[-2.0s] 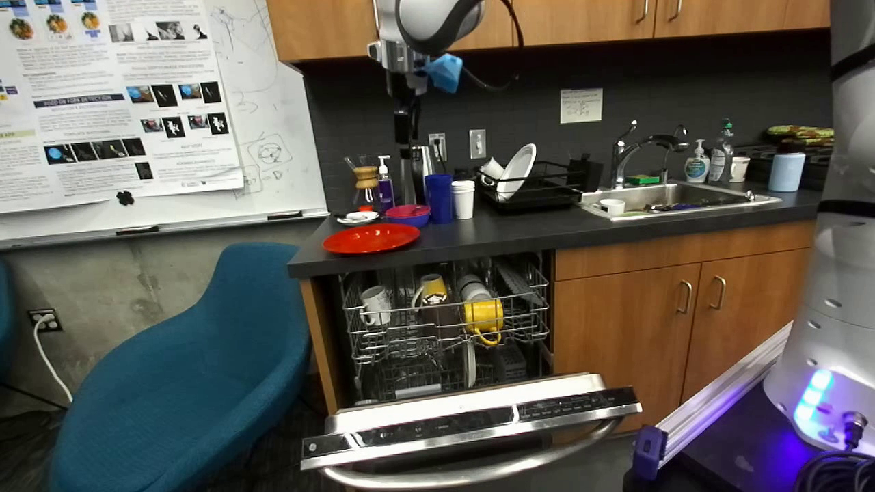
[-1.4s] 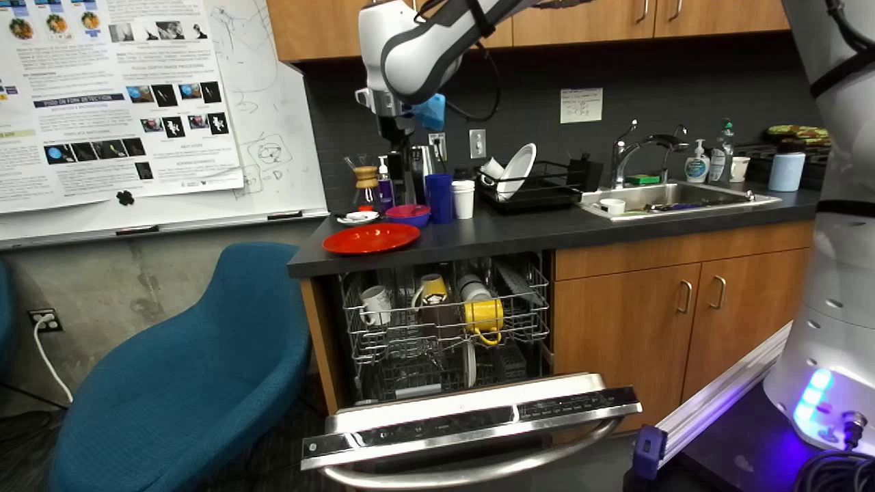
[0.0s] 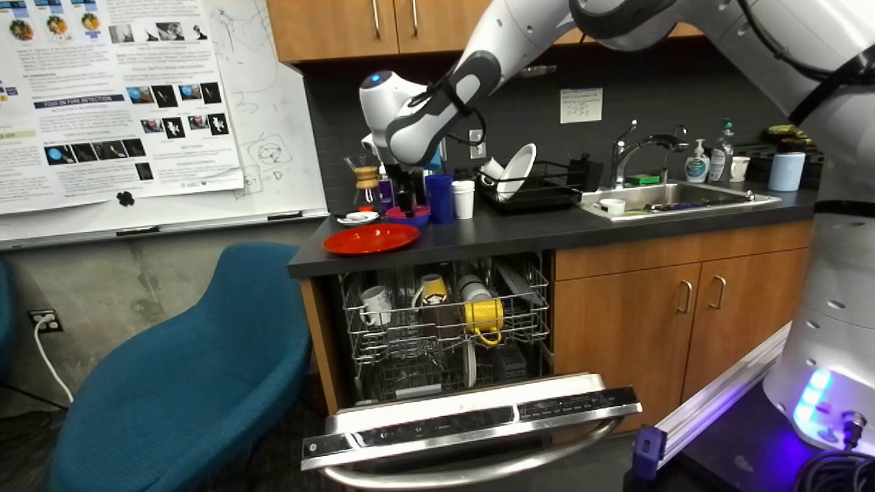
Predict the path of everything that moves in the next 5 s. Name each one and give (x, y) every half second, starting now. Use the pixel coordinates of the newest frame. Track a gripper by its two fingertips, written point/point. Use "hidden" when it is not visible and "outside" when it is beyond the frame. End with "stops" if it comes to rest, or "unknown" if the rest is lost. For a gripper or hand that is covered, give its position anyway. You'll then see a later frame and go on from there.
gripper: (411, 193)/(411, 215) (415, 190)/(416, 212) (418, 197)/(419, 210) (420, 204)/(420, 205) (420, 201)/(420, 205) (421, 190)/(422, 206) (426, 190)/(427, 211) (428, 197)/(428, 218) (425, 198)/(426, 219) (428, 207)/(429, 221) (426, 211)/(427, 214)

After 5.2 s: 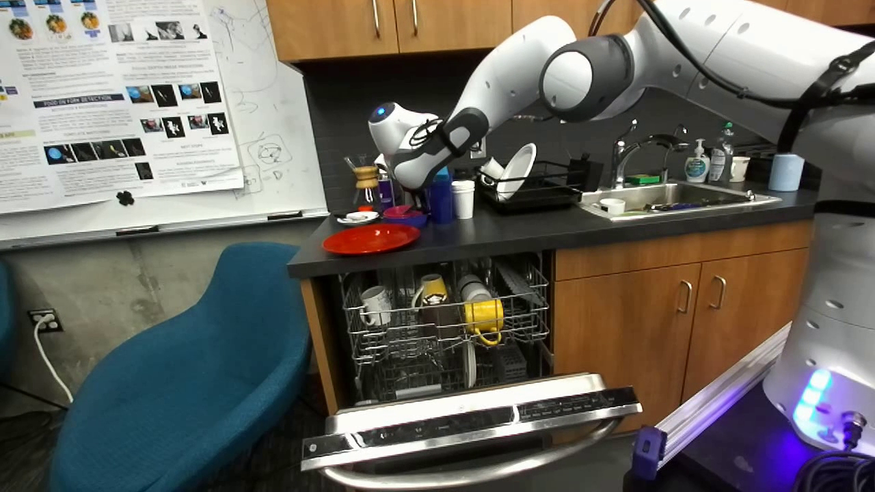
blue-grey plastic utensil: (407, 210) (407, 207) (407, 197) (406, 188) (402, 179) (400, 170) (438, 157) (456, 161) (472, 166) (487, 172) (487, 180)
gripper: (426, 209)/(426, 211) (426, 202)/(426, 203) (424, 180)/(424, 182) (421, 172)/(421, 173) (394, 168)/(394, 170) (418, 156)/(419, 157) (463, 143)/(464, 144) (488, 136)/(489, 137) (500, 140)/(500, 141) (514, 151)/(515, 152) (514, 152)/(515, 153)

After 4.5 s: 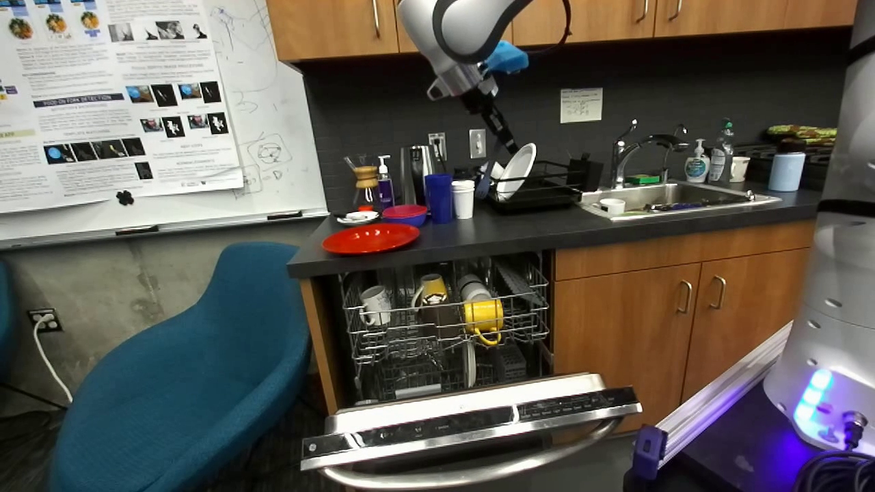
blue-grey plastic utensil: (488, 172) (487, 180) (485, 189) (486, 196) (492, 201) (492, 206) (489, 215) (490, 230) (486, 246) (505, 254) (513, 253)
gripper: (514, 151)/(515, 152) (513, 152)/(514, 153) (503, 162)/(504, 163) (511, 178)/(511, 179) (514, 182)/(515, 183) (506, 177)/(507, 178) (505, 186)/(506, 187) (507, 208)/(507, 209) (508, 229)/(508, 231) (534, 235)/(534, 237) (543, 232)/(543, 234)

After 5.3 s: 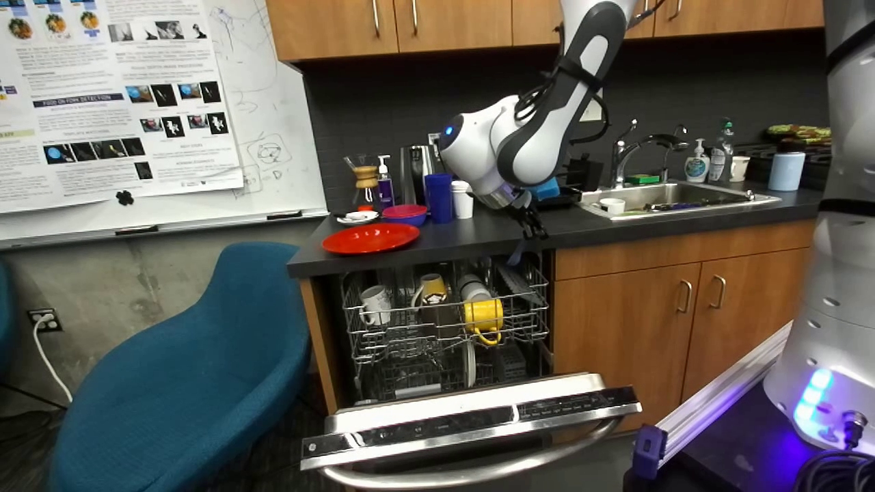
blue-grey plastic utensil: (517, 253) (517, 254) (518, 257) (519, 261) (520, 266) (521, 268) (522, 270) (521, 272) (519, 275) stops
gripper: (545, 236)/(545, 237) (544, 238)/(544, 240) (543, 245)/(543, 247) (541, 250)/(541, 252) (537, 253)/(537, 255) (543, 253)/(543, 255) (546, 253)/(546, 255) (543, 260)/(542, 262) (537, 263)/(537, 265) stops

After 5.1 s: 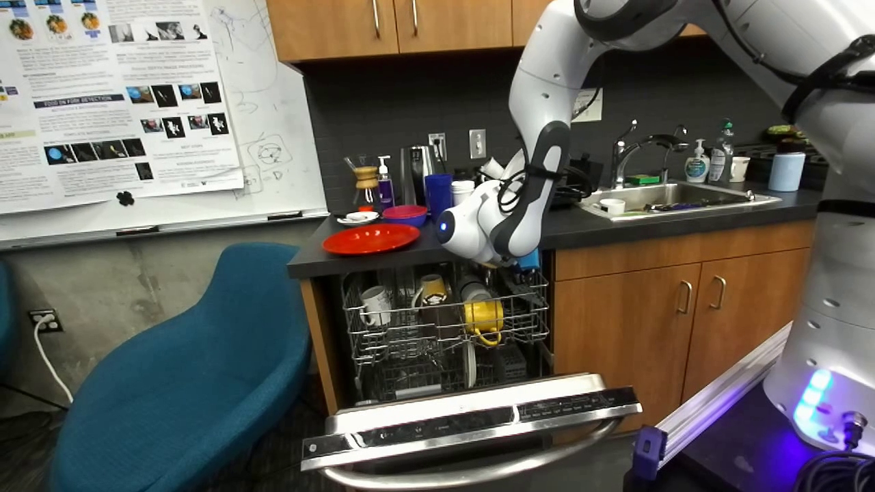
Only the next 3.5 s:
gripper: (536, 267)/(536, 269) (536, 267)/(536, 269) (534, 268)/(535, 270) (534, 268)/(535, 279) (529, 267)/(529, 284) (516, 255)/(513, 272) (513, 251)/(509, 266) (521, 257)/(517, 269)

